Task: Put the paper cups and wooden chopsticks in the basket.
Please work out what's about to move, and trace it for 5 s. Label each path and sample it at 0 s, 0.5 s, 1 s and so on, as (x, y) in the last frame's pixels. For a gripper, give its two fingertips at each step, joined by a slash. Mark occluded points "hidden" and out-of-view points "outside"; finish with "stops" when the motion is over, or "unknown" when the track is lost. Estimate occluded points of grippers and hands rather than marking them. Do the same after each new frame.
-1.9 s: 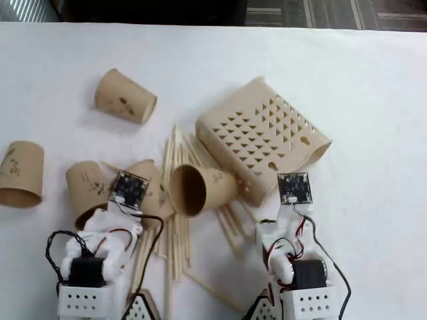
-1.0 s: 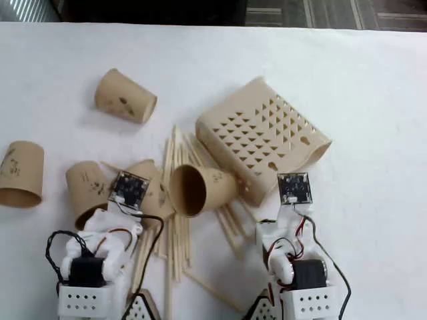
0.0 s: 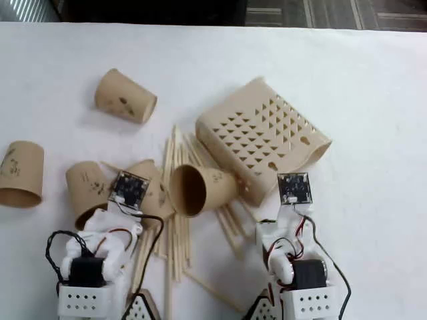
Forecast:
beige perforated basket: (262, 141) (262, 141) (262, 141) (262, 140) (262, 137) (259, 133) (256, 120) (263, 111) (280, 114) (315, 125) (330, 128)
brown paper cup: (203, 190) (203, 190) (201, 192) (199, 193) (199, 193) (199, 193) (199, 193) (199, 193) (188, 181) (177, 163) (175, 159)
brown paper cup: (89, 195) (89, 195) (84, 195) (80, 195) stops
brown paper cup: (147, 193) (147, 193) (143, 196) (139, 198) stops
left gripper: (117, 204)/(125, 207) (116, 203)/(124, 206) (101, 201)/(109, 203) (91, 200)/(99, 201) stops
right gripper: (272, 221)/(264, 223) (273, 220)/(265, 223) (311, 190)/(285, 210) (328, 163)/(291, 192) (329, 135)/(292, 164) (321, 126)/(292, 149) (299, 130)/(286, 139) (304, 110)/(295, 118) (300, 99)/(292, 107) (319, 97)/(310, 103) (327, 97)/(317, 103)

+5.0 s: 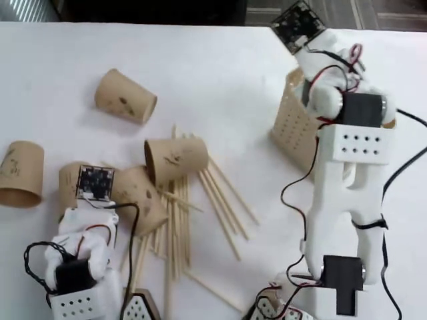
beige perforated basket: (330, 128) (331, 121) (318, 116) (305, 112) (290, 105) (287, 104) stops
brown paper cup: (175, 159) (178, 166) (178, 166) (178, 166) (178, 166) (178, 166) (178, 166) (181, 168) (185, 175) (198, 210) (209, 239)
brown paper cup: (80, 195) (80, 195) (80, 195) (80, 195) (80, 195) (75, 195) (69, 195) stops
brown paper cup: (139, 199) (139, 199) (139, 199) (139, 199) (139, 199) (135, 200) (130, 201) (126, 203) stops
wooden chopstick: (152, 187) (152, 187) (152, 187) (152, 187) (152, 187) (152, 187) (152, 187) (152, 187) (152, 189) (150, 194) (148, 197)
left gripper: (91, 200)/(99, 201) (91, 200)/(99, 201) (91, 200)/(99, 201) (91, 200)/(99, 201) (91, 200)/(99, 201) (83, 200)/(91, 200) (73, 200)/(82, 200) (65, 202)/(73, 201) stops
right gripper: (327, 97)/(317, 103) (300, 107)/(290, 113) (286, 104)/(276, 111) (271, 102)/(262, 109) (267, 93)/(250, 105) (231, 118)/(209, 139) (188, 150)/(164, 180) (179, 155)/(153, 186) (177, 165)/(163, 182) (199, 163)/(184, 183) (219, 172)/(203, 196)

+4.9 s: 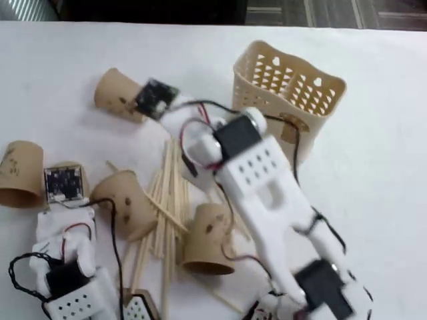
brown paper cup: (209, 239) (207, 239) (207, 239) (206, 239) (204, 234) (206, 213) (220, 174) (264, 108) (301, 70) (310, 65) (305, 84)
right gripper: (217, 162)/(200, 185) (228, 211)/(214, 239) (230, 222)/(215, 261) (222, 220)/(210, 258) (218, 228)/(209, 247) (224, 213)/(214, 221) (241, 175)/(230, 181) (290, 108)/(278, 113) (329, 64)/(318, 69) (342, 57)/(331, 61) (336, 71)/(324, 76)

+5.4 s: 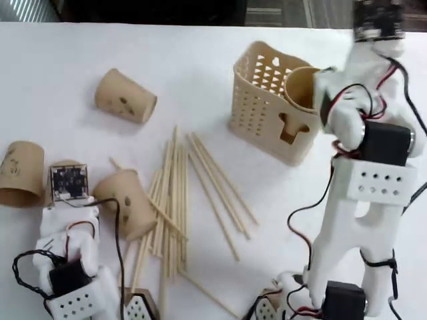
brown paper cup: (66, 194) (64, 201) (65, 201) (68, 200) (71, 199) (75, 198) (121, 166) (177, 126) (242, 97) (296, 91) (313, 92)
brown paper cup: (125, 204) (121, 205) (121, 205) (123, 204) (124, 203) (126, 202) (94, 220) (53, 242) (26, 259) stops
left gripper: (68, 199)/(77, 199) (61, 189)/(75, 199) (42, 195)/(60, 209) (38, 195)/(57, 210) (45, 192)/(60, 204) (52, 189)/(63, 198) (96, 158)/(106, 167) (148, 119)/(158, 129) (214, 89)/(223, 99) (274, 78)/(282, 89) (291, 78)/(299, 86)
right gripper: (340, 69)/(324, 75) (284, 127)/(268, 135) (259, 156)/(247, 164) (249, 168)/(239, 175) (250, 168)/(239, 175) (251, 167)/(240, 175) (288, 160)/(277, 165) (333, 150)/(323, 154) (361, 144)/(351, 146) stops

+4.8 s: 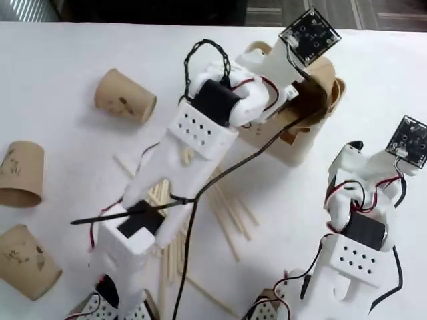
brown paper cup: (309, 91) (320, 92) (310, 91) stops
brown paper cup: (21, 175) (21, 175) (21, 175) (21, 175) (21, 175) (21, 175) (21, 175) (21, 175) (25, 166) (43, 127) (103, 77)
left gripper: (290, 78)/(298, 87) (294, 78)/(302, 84) (315, 48)/(299, 79) (244, 41)/(234, 62) (115, 52)/(110, 69) (39, 121)/(41, 134) (5, 167)/(15, 182) (1, 175)/(13, 188) (7, 165)/(16, 175) (19, 130)/(28, 138) (65, 86)/(76, 92)
right gripper: (362, 143)/(351, 145) (361, 142)/(350, 145) (356, 143)/(346, 145) (350, 141)/(340, 144) (338, 142)/(327, 146) (334, 142)/(324, 146) (334, 142)/(323, 146) (330, 143)/(320, 146) (328, 143)/(318, 147) (338, 144)/(328, 147) (354, 145)/(343, 147)

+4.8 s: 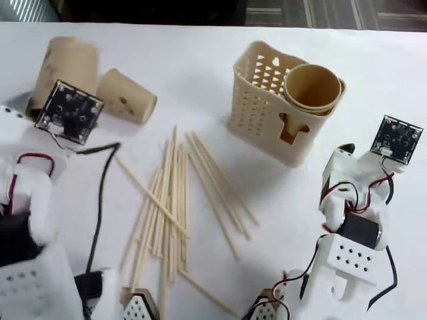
brown paper cup: (64, 81) (161, 71) (244, 84) (286, 89) (285, 83) (295, 84) (317, 91) (312, 97) (328, 80) (315, 76) (312, 81)
left gripper: (31, 93)/(40, 99) (116, 74)/(129, 81) (213, 79)/(223, 89) (261, 80)/(269, 91) (269, 76)/(279, 86) (281, 76)/(291, 86) (299, 79)/(308, 89) (296, 87)/(305, 97) (309, 69)/(318, 75) (299, 71)/(308, 78) (310, 59)/(303, 78)

